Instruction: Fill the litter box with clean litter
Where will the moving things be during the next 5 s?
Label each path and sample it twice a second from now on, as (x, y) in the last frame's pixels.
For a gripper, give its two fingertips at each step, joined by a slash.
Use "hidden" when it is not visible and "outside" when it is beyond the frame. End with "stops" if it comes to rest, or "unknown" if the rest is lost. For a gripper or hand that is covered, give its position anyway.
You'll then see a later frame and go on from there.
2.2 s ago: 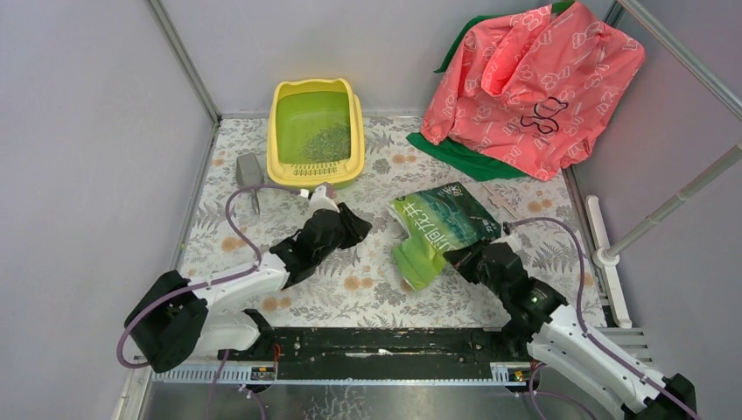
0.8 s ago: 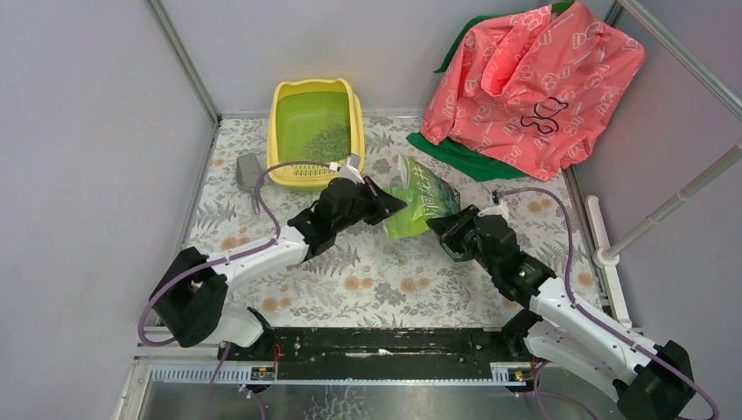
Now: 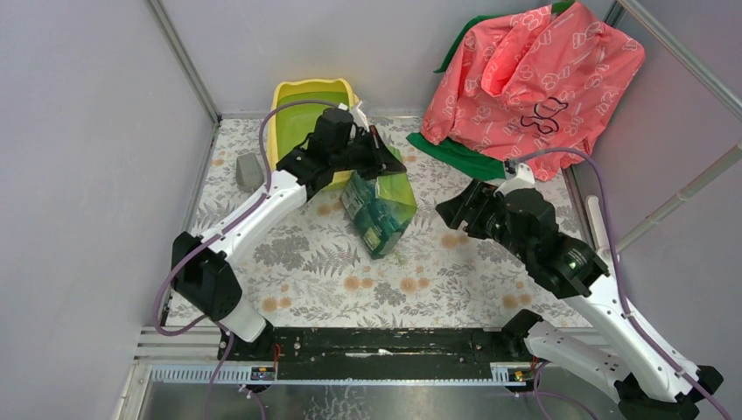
green litter bag: (380, 205) (421, 211) (427, 217) (430, 220) (432, 222) stops
robot's left gripper: (405, 168)/(405, 168) (405, 201)/(405, 201) (413, 199)/(413, 199) (427, 218)/(427, 218) (433, 218)/(433, 218) (436, 218)/(436, 218) stops
robot's right gripper: (438, 205)/(460, 211) (432, 209)/(461, 212) (432, 189)/(462, 191) (443, 185)/(468, 188) (437, 186)/(455, 189) (440, 177)/(446, 178) (441, 179)/(446, 179) (441, 179)/(443, 179) (437, 175)/(444, 175) (439, 171)/(440, 172) (443, 181)/(443, 181)

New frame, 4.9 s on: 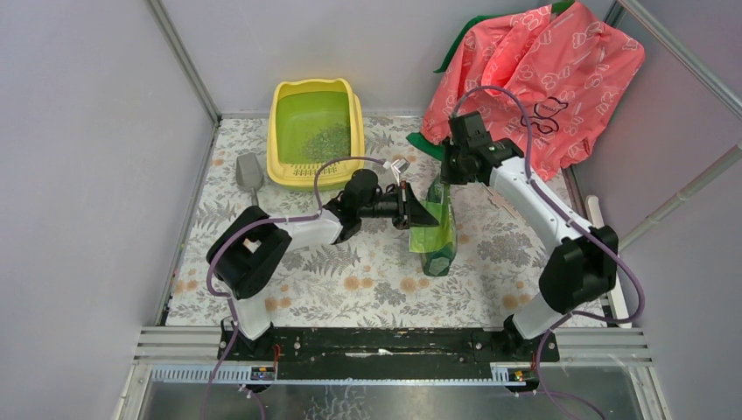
robot's left gripper: (438, 222)/(438, 222) (438, 224)/(438, 224) (436, 223)/(436, 223) (434, 221)/(434, 221) (424, 230)/(429, 225) (416, 234)/(422, 228) (413, 229)/(418, 222) (410, 229)/(414, 222) (402, 233)/(407, 227) (389, 235)/(396, 232) (389, 236)/(397, 233)
robot's right gripper: (443, 181)/(443, 181) (437, 198)/(443, 198) (444, 211)/(444, 211) (446, 218)/(446, 218) (451, 191)/(486, 194) (484, 201)/(496, 202) (489, 201)/(508, 200) (492, 204)/(507, 203) (498, 200)/(503, 200) (487, 199)/(508, 200) (485, 201)/(508, 207)

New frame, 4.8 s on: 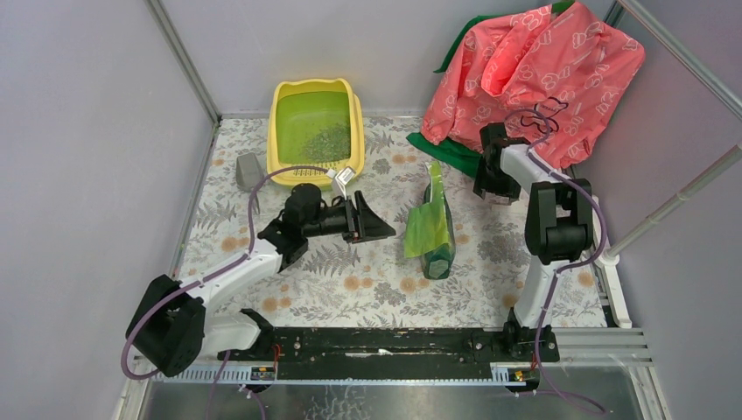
long bag clip: (499, 198) (499, 200) (499, 200) (500, 202) hidden hidden (450, 158) (417, 175) (392, 186) (390, 185) (389, 192)
robot's left gripper: (388, 235)/(396, 231) (388, 236)/(395, 232) (386, 234)/(393, 230) (385, 234)/(392, 230) (385, 234)/(392, 230) (378, 224)/(384, 220) (375, 207)/(374, 204) (393, 197)/(390, 193) (395, 187)/(392, 184) (394, 184)/(393, 184) (393, 194)/(392, 193)
robot's right gripper: (486, 198)/(510, 202) (486, 201)/(509, 208) (492, 205)/(511, 213) (502, 212)/(502, 212) (493, 223)/(493, 223) (493, 199)/(493, 199) (458, 192)/(458, 192) (425, 212)/(425, 212) (407, 218)/(407, 218) (403, 219)/(403, 219) (400, 218)/(415, 218)

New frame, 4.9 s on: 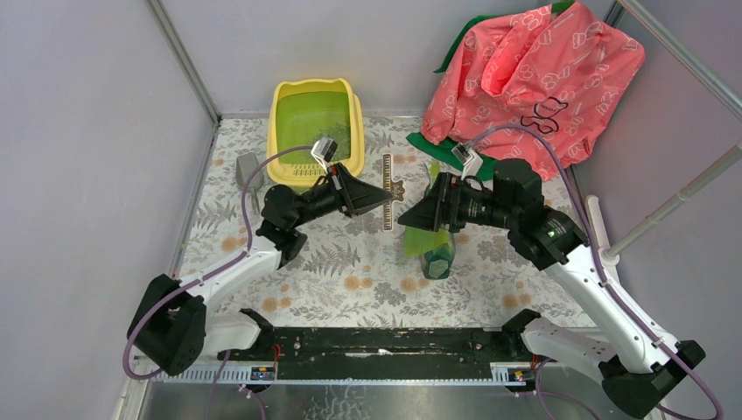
long bag clip: (390, 191) (387, 196) (389, 197) (405, 182) (421, 167) (430, 164) (435, 170) (437, 183) (440, 192) (441, 196) hidden
robot's left gripper: (393, 192)/(393, 192) (392, 198)/(391, 197) (391, 200)/(391, 200) (393, 207)/(389, 200) (370, 196)/(368, 190) (403, 215)/(404, 215) (402, 229)/(403, 229) (397, 224)/(398, 224) (401, 229)/(402, 228) (413, 223)/(414, 223) (413, 224)/(414, 223)
robot's right gripper: (399, 218)/(415, 218) (395, 209)/(407, 210) (393, 200)/(401, 201) (394, 198)/(394, 198) (413, 163)/(413, 163) (447, 161)/(447, 161) (444, 169)/(444, 169) (444, 177)/(444, 177) (443, 180)/(443, 180) (445, 187)/(445, 187) (436, 193)/(455, 191)

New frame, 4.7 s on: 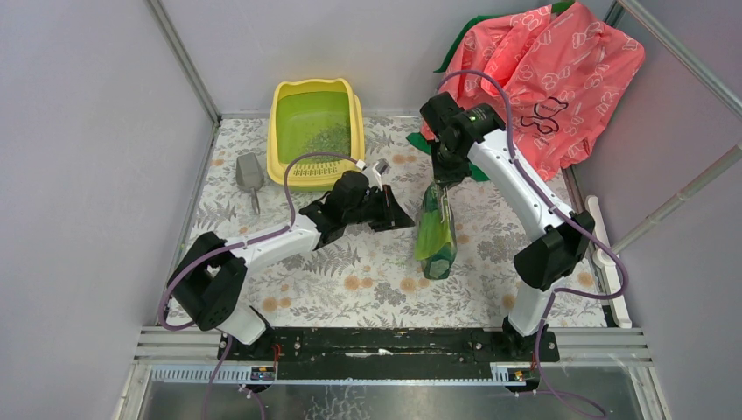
green litter bag: (436, 229) (436, 229) (436, 229) (438, 225) (431, 185) (410, 146) stops
long bag clip: (442, 197) hidden hidden hidden (425, 152) (403, 116) stops
robot's left gripper: (413, 224)/(414, 223) (412, 223)/(414, 223) (401, 217)/(408, 215) (383, 211)/(393, 208) (354, 202)/(364, 198) (319, 200)/(344, 192) (273, 222)/(301, 210) (257, 216)/(287, 207) (254, 206)/(284, 199) (258, 201)/(287, 196) (259, 200)/(288, 195)
robot's right gripper: (445, 187)/(445, 187) (432, 199)/(458, 196) (428, 246)/(452, 241) (446, 237)/(446, 237) (431, 176)/(431, 176) (410, 168)/(442, 162) (473, 218)/(508, 220) (499, 220)/(533, 230) (508, 209)/(539, 221) (491, 200)/(522, 207) (490, 201)/(522, 208)

